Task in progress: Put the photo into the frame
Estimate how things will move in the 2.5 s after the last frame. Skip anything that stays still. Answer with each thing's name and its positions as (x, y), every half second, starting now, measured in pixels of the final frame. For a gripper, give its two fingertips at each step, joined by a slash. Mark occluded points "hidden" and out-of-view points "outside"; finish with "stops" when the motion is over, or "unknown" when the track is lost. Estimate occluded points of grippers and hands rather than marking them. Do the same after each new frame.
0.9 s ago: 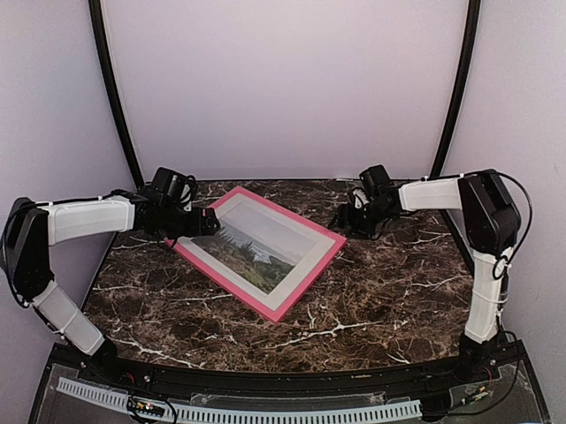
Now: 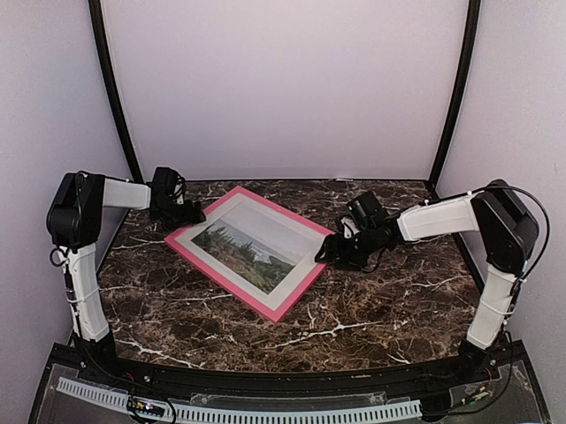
pink picture frame with landscape photo: (255, 246) (279, 265) (292, 277) stops
robot's left gripper: (183, 227)/(206, 220) (199, 269)/(220, 262) (190, 287)/(216, 281) (147, 230)/(182, 227) (127, 224)/(162, 220) (125, 223)/(160, 218)
robot's right gripper: (316, 259)/(335, 266) (339, 258)/(360, 265) (357, 246)/(380, 249) (393, 206)/(427, 209) (408, 210)/(441, 214) (405, 209)/(437, 213)

